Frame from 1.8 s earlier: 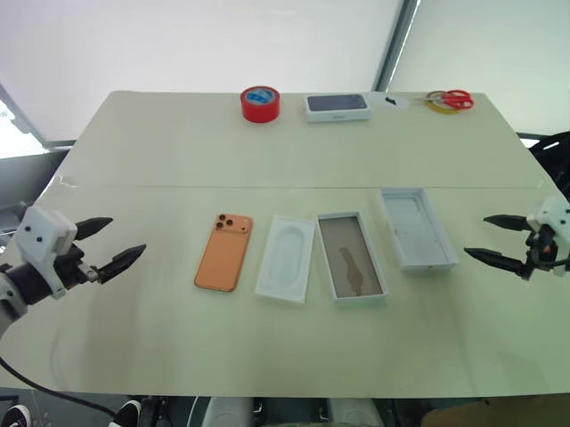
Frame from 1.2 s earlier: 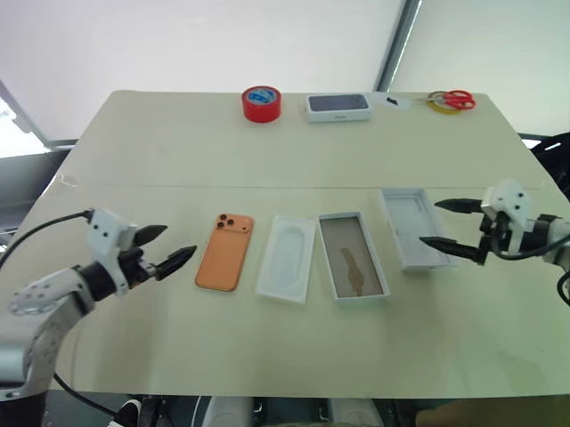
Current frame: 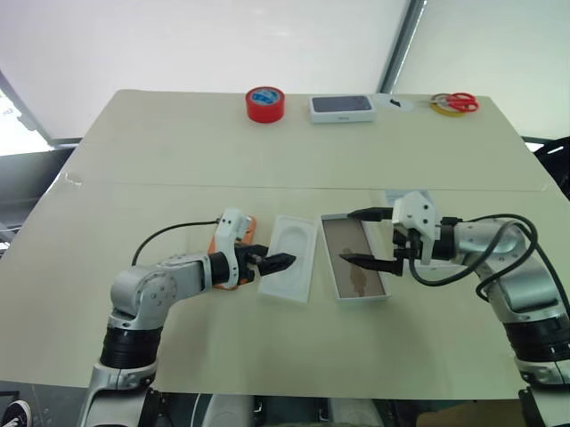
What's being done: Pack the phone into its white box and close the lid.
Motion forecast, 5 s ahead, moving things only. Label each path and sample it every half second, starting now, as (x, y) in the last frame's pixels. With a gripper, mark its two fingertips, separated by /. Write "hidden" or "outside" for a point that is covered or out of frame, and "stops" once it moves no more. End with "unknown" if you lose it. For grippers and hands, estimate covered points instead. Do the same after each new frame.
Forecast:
white insert tray: (289, 258) (300, 261) (303, 262) (291, 246) (297, 233) (304, 220) (315, 214) (319, 221) (322, 228) (321, 231) (317, 231)
white box base with brown interior: (354, 257) (357, 258) (357, 258) (357, 258) (344, 249) (331, 240) (322, 234) (323, 234) (323, 234) (321, 234) (317, 235)
left gripper: (269, 249)/(296, 258) (283, 263)/(289, 263) (283, 259)/(288, 257) (272, 244)/(276, 242) (277, 232)/(281, 230) (282, 221)/(286, 218) (287, 216)/(293, 214) (267, 217)/(277, 219) (246, 218)/(262, 225) (213, 222)/(229, 227) (191, 239)/(197, 235)
right gripper: (347, 214)/(338, 255) (348, 212)/(339, 253) (349, 231)/(345, 273) (341, 282)/(351, 330) (346, 265)/(351, 307) (351, 247)/(352, 283) (360, 237)/(358, 266) (338, 233)/(337, 251) (317, 229)/(317, 236) (297, 222)/(298, 224) (277, 206)/(278, 209)

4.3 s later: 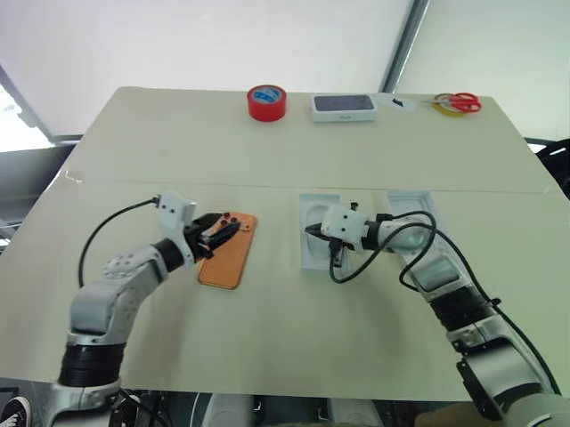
orange phone: (228, 250) (224, 251) (222, 252) (225, 252) (230, 250) (236, 247) (244, 247) (247, 248) (249, 245) (247, 246) (242, 249)
left gripper: (223, 214)/(241, 223) (200, 232)/(210, 232) (198, 245)/(204, 240) (209, 248)/(216, 242) (219, 245)/(226, 239) (225, 241)/(233, 236) (231, 243)/(238, 237) (234, 242)/(242, 238) (238, 238)/(246, 233) (236, 237)/(243, 233) (218, 249)/(224, 244)
right gripper: (305, 229)/(305, 230) (285, 213)/(286, 215) (263, 226)/(263, 230) (252, 240)/(252, 245) (254, 239)/(254, 243) (259, 236)/(259, 241) (265, 234)/(265, 239) (267, 235)/(267, 239) (269, 234)/(269, 239) (268, 235)/(268, 239) (264, 237)/(264, 241)

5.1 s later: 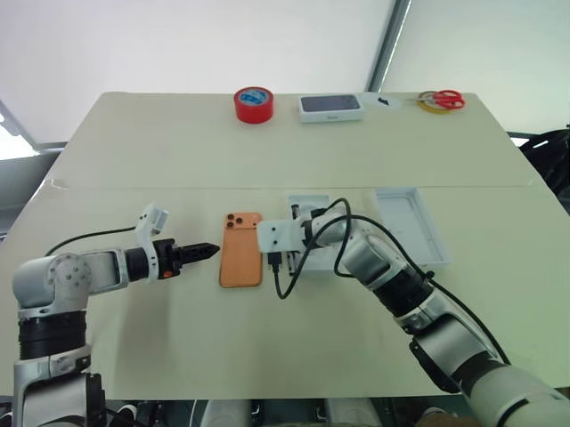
orange phone: (241, 250) (248, 247) (248, 245) (248, 239) (243, 239) (239, 241) (237, 240) (232, 229) (237, 229) (241, 228) (248, 201)
white insert tray: (313, 232) (319, 232) (319, 232) (316, 232) (312, 232) (311, 232) (310, 232) (314, 232) (317, 231) (316, 231) (296, 234)
white box base with brown interior: (313, 235) (319, 235) (319, 235) (316, 235) (312, 235) (311, 235) (310, 235) (314, 234) (317, 234) (316, 234) (296, 237)
left gripper: (214, 252)/(220, 247) (236, 243)/(244, 238) (237, 238)/(245, 234) (245, 243)/(253, 238) (247, 246)/(253, 241) (242, 247)/(247, 242) (238, 250)/(242, 246) (231, 242)/(235, 237) (235, 241)/(240, 237) (240, 241)/(244, 236) (248, 213)/(253, 209)
right gripper: (263, 238)/(263, 242) (269, 236)/(269, 240) (270, 235)/(270, 240) (266, 236)/(266, 240) (262, 237)/(262, 242) (261, 237)/(261, 242) (260, 235)/(260, 241) (277, 235)/(277, 256) (306, 260)/(307, 273) (311, 268)/(311, 273) (287, 270)/(286, 274)

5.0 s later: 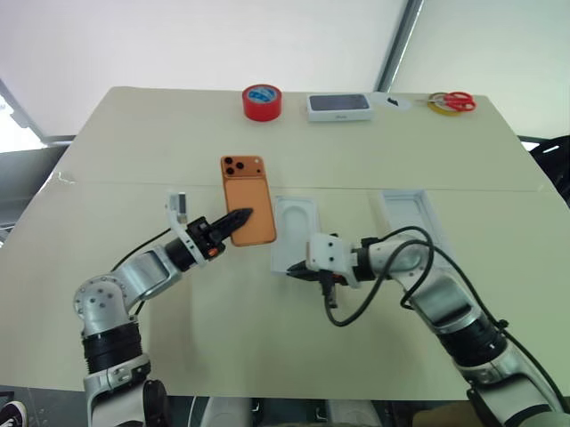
orange phone: (248, 201) (261, 213) (272, 229) (290, 234) (288, 236) (302, 236) (334, 235) (350, 236) (348, 235) (346, 235) (338, 233)
white insert tray: (296, 234) (288, 236) (289, 236) (289, 236) (288, 236) (302, 236) (334, 236) (351, 236) (348, 236) (346, 236) (339, 234)
white box base with brown interior: (296, 237) (288, 238) (289, 238) (289, 238) (288, 238) (302, 238) (334, 238) (351, 239) (348, 239) (346, 238) (340, 237)
white box lid with orange phone picture: (418, 230) (418, 230) (418, 230) (418, 230) (416, 230) (424, 233) (430, 235) (430, 236) (436, 234) (441, 232) (432, 229)
left gripper: (248, 213)/(253, 209) (260, 225)/(265, 222) (269, 241)/(274, 237) (274, 242)/(283, 238) (229, 229)/(234, 225) (268, 230)/(271, 230) (307, 230)/(310, 231) (322, 231)/(325, 233) (286, 221)/(290, 223) (230, 182)/(253, 220) (228, 234)/(240, 277)
right gripper: (287, 270)/(286, 274) (288, 252)/(288, 271) (337, 227)/(334, 244) (329, 226)/(326, 244) (327, 226)/(325, 235) (332, 229)/(331, 234) (358, 230)/(358, 233) (373, 229)/(373, 232) (387, 225)/(387, 228) (412, 201)/(393, 232) (424, 222)/(392, 236)

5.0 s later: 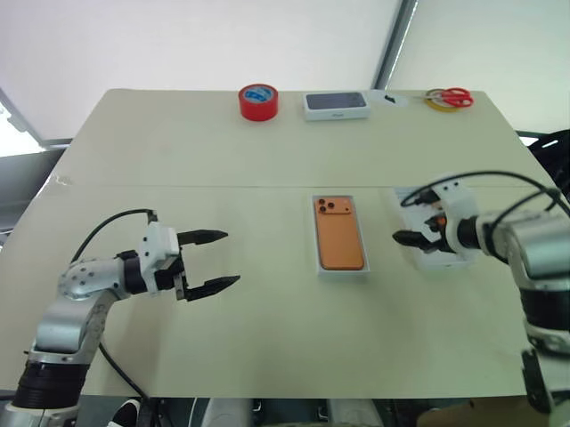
white box lid with orange phone picture: (432, 229) (431, 228) (421, 223) (407, 218) (343, 207) (292, 208) (297, 219) (323, 227) (341, 230) (343, 230) (346, 230)
left gripper: (228, 234)/(240, 277) (232, 232)/(250, 273) (231, 232)/(251, 270) (232, 226)/(252, 260) (239, 220)/(249, 236) (245, 216)/(248, 217) (273, 221)/(276, 222) (297, 222)/(301, 224) (292, 225)/(296, 226) (300, 230)/(303, 231) (317, 228)/(322, 230)
right gripper: (424, 222)/(392, 236) (412, 221)/(381, 242) (402, 221)/(378, 232) (381, 222)/(373, 220) (328, 213)/(322, 210) (287, 221)/(282, 216) (291, 219)/(287, 215) (338, 214)/(333, 209) (372, 207)/(368, 202) (375, 210)/(372, 206) (378, 213)/(376, 211)

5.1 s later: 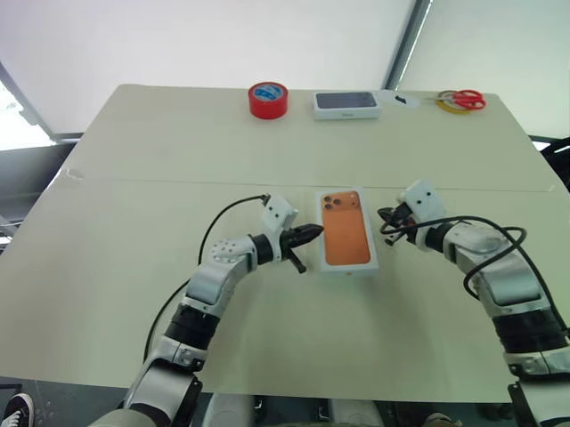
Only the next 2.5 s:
white box lid with orange phone picture: (346, 230) (347, 231) (353, 231) (356, 234) (356, 237) (347, 236)
left gripper: (320, 227)/(324, 229) (301, 232)/(305, 234) (321, 231)/(325, 233) (322, 231)/(327, 233) (343, 189)/(346, 191) (305, 210)/(322, 229)
right gripper: (379, 213)/(377, 211) (386, 210)/(383, 206) (385, 218)/(382, 214) (389, 215)/(387, 212) (373, 228)/(370, 230) (361, 224)/(350, 240)

